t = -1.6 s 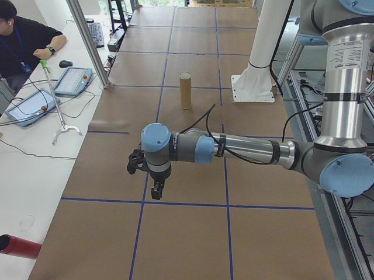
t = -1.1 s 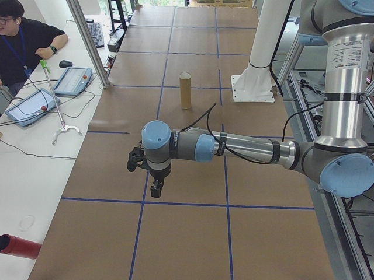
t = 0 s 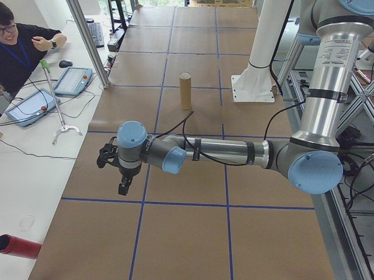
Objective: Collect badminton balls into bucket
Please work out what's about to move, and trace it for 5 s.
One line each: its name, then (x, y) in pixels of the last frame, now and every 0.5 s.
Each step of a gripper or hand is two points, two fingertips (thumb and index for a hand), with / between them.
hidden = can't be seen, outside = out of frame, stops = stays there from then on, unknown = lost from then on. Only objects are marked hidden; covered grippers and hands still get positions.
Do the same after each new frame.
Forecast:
black robot gripper: (122, 195)/(124, 191) (130, 188)/(132, 185) (136, 182)/(138, 179) (138, 176)/(141, 173) (141, 170)/(144, 167) (143, 166)/(146, 164) (144, 164)/(147, 162) (145, 162)/(148, 159) (145, 158)/(148, 156) (146, 150)/(149, 148) (147, 128)/(149, 126)
human hand with wristwatch on the right: (34, 37)/(32, 40) (27, 30)/(28, 26) (22, 26)/(24, 18) (20, 28)/(19, 20) (18, 29)/(14, 21) (15, 30)/(11, 22) (11, 29)/(9, 21) (10, 29)/(7, 21) stops

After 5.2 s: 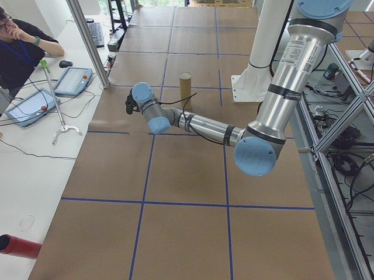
white shuttlecock: hidden (160, 90) (169, 82) (183, 68) (186, 65) (185, 67) (184, 69) (184, 71) (184, 73) stops
black robot gripper: (147, 120)/(150, 117) (156, 96)/(158, 93) (168, 80)/(169, 77) (181, 68)/(182, 65) (184, 66)/(185, 63) (184, 67)/(184, 64) (183, 69)/(183, 66) (182, 68)/(182, 65) (182, 68)/(181, 64) (172, 72)/(172, 68) (154, 81)/(154, 77)

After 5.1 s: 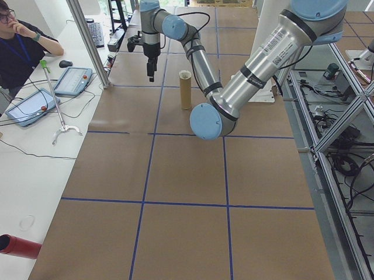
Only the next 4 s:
black robot gripper: (151, 82)/(152, 78) (130, 132)/(132, 128) (130, 163)/(132, 159) (142, 183)/(144, 179) (155, 204)/(157, 199) (159, 210)/(161, 206) stops

